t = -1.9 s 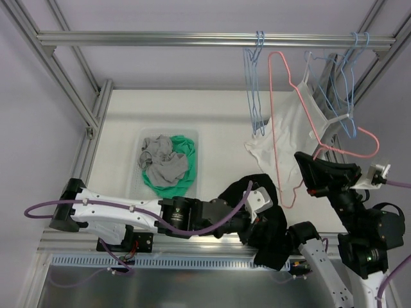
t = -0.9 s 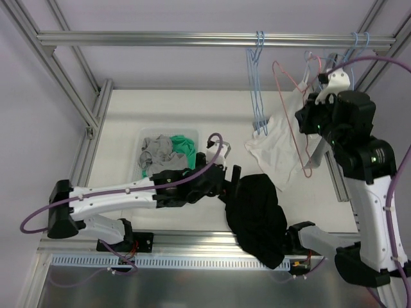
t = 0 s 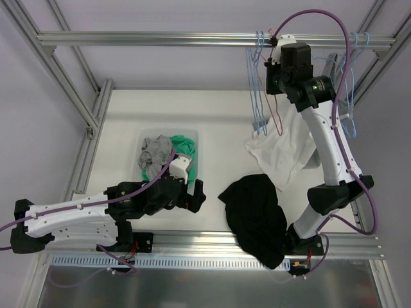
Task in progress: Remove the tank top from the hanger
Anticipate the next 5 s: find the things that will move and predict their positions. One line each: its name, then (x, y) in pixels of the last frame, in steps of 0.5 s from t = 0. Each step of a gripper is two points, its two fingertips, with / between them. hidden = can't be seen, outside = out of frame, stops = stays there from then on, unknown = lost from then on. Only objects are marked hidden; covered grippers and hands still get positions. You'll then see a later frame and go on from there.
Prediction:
pink wire hanger: (272, 83) (265, 85) (263, 85) (264, 85) (266, 85) (265, 85) (266, 85) (266, 85) (262, 85) stops
black tank top: (257, 218) (257, 218) (257, 218) (257, 218) (256, 218) (241, 211) (211, 168) (175, 127) (167, 144) (168, 157) (167, 157)
robot's left gripper: (184, 185)/(205, 196) (184, 187)/(206, 198) (220, 183)/(241, 199) (253, 201)/(267, 221) (257, 212)/(259, 214) (233, 203)/(234, 203) (218, 145)/(220, 146) (171, 103)/(172, 103) (164, 132)/(165, 132) (165, 155)/(166, 155) (170, 162)/(172, 162)
robot's right gripper: (268, 83)/(268, 83) (260, 94)/(271, 92) (297, 120)/(327, 119) (300, 183)/(328, 175) (298, 198)/(325, 186) (302, 203)/(330, 190) (303, 203)/(331, 190) (301, 200)/(328, 188) (299, 198)/(326, 186) (296, 197)/(322, 185) (290, 195)/(315, 183)

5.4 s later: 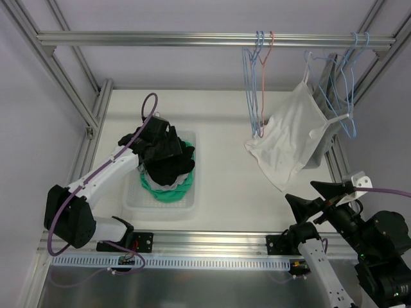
white tank top: (289, 136) (289, 136) (289, 136) (289, 136) (289, 136) (287, 136) (286, 130) (283, 137) (280, 150) (274, 180) (271, 196)
blue wire hanger: (334, 87) (334, 87) (334, 87) (334, 87) (333, 87) (328, 87) (325, 84) (322, 109) (319, 142) (321, 171) (323, 186)
robot's left gripper: (158, 157)/(179, 151) (143, 139)/(166, 134) (127, 170)/(151, 170) (119, 176)/(144, 174) (119, 176)/(143, 174) (120, 176)/(145, 175) (119, 176)/(143, 175) (121, 176)/(145, 174) (162, 158)/(181, 164) (260, 124)/(278, 150) (284, 129)/(287, 133)
robot's right gripper: (287, 193)/(312, 181) (287, 168)/(313, 162) (308, 116)/(338, 113) (327, 96)/(353, 94) (326, 89)/(347, 87) (331, 87)/(332, 87) (328, 82)/(328, 82) (327, 94)/(327, 94) (322, 154)/(322, 154) (330, 199)/(330, 199) (329, 209)/(329, 209)

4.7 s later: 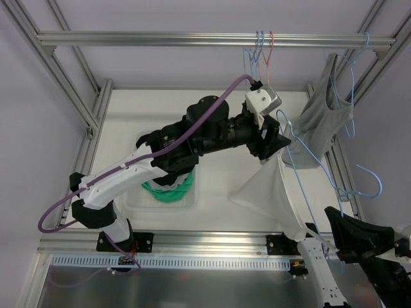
white tank top: (271, 194) (271, 197) (268, 194) (261, 186) (253, 192) (254, 203) stops
blue wire hanger: (322, 185) (323, 187) (318, 189) (307, 188) (303, 181) (300, 132) (317, 99) (333, 117) (314, 139) (300, 102) (289, 75)
robot's left gripper: (280, 124)/(291, 140) (282, 128)/(286, 134) (284, 129)/(285, 130) (250, 114)/(251, 114) (234, 119)/(235, 119) (233, 161)/(233, 162) (231, 181)/(231, 181) (221, 181)/(242, 188) (185, 162)/(210, 168) (164, 177)/(187, 188) (160, 180)/(183, 191)
robot's right gripper: (330, 207)/(330, 207) (329, 209)/(329, 209) (324, 208)/(324, 208) (316, 204)/(316, 204) (307, 201)/(307, 201) (303, 156)/(303, 156) (309, 121)/(309, 121) (347, 141)/(347, 141) (312, 146)/(312, 146) (300, 96)/(300, 96) (281, 76)/(281, 76)

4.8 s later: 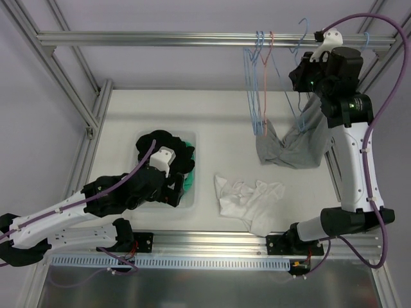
white tank top: (252, 204) (252, 204) (252, 204) (252, 204) (252, 204) (251, 198) (238, 196) (242, 173) (198, 154) (170, 174) (162, 179)
blue wire hanger: (292, 74) (283, 79) (278, 82) stops
robot's left gripper: (160, 180)/(183, 191) (160, 180)/(183, 191) (169, 178)/(192, 189) (211, 182)/(231, 199) (244, 198)/(262, 215) (250, 206)/(257, 211) (239, 205)/(240, 206) (238, 174)/(239, 175) (196, 147)/(197, 147) (161, 169)/(162, 169) (147, 174)/(148, 173)
robot's right gripper: (291, 74)/(291, 74) (277, 81)/(277, 81) (270, 89)/(296, 87) (307, 152)/(336, 152) (299, 189)/(326, 183) (298, 199)/(324, 190) (301, 203)/(328, 193) (301, 202)/(328, 193) (301, 202)/(328, 193) (298, 200)/(325, 191) (296, 199)/(322, 190)

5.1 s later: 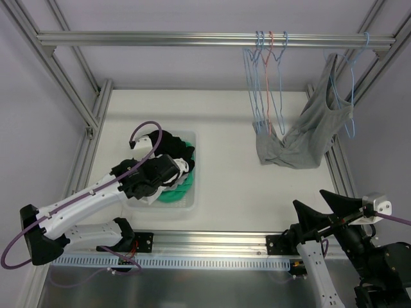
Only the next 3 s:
robot's left gripper: (147, 175)/(150, 174) (135, 175)/(161, 169) (125, 147)/(153, 138) (97, 160)/(124, 147) (103, 174)/(129, 166) stops
robot's right gripper: (296, 199)/(322, 190) (296, 200)/(321, 190) (287, 185)/(312, 179) (306, 177)/(336, 178) (304, 183)/(333, 183) (304, 173)/(333, 174) (302, 168)/(331, 169)

